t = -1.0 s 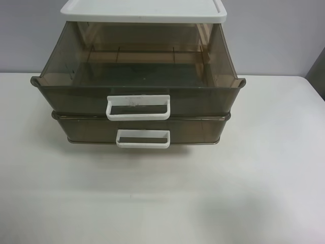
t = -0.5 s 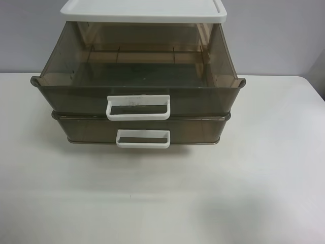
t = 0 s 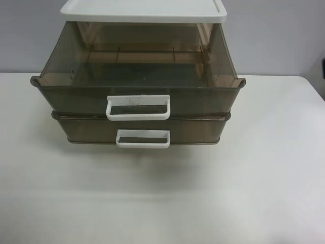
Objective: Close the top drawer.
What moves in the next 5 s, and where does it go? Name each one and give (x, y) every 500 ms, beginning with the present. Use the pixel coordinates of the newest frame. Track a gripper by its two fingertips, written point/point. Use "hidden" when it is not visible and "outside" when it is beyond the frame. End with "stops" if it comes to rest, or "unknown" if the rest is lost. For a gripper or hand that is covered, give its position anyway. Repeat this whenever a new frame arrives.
translucent brown drawer with white handle: (140, 71) (140, 71) (140, 71) (140, 71) (143, 63) (145, 53) (145, 48) (145, 47) (144, 41) (145, 35) (145, 34)
black robot gripper: outside (133, 74)/(143, 83) (46, 225)/(69, 234) (87, 184)/(103, 190) (103, 149)/(118, 156) (121, 116)/(131, 120) (106, 94)/(117, 98) (113, 136)/(125, 141) (112, 114)/(122, 118) (116, 93)/(124, 97) (150, 59)/(158, 66)

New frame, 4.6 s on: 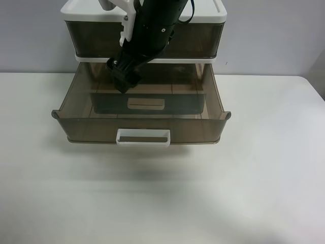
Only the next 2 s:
black robot gripper: (117, 88)/(124, 93) (158, 51)/(167, 59) (189, 23)/(199, 34) outside outside

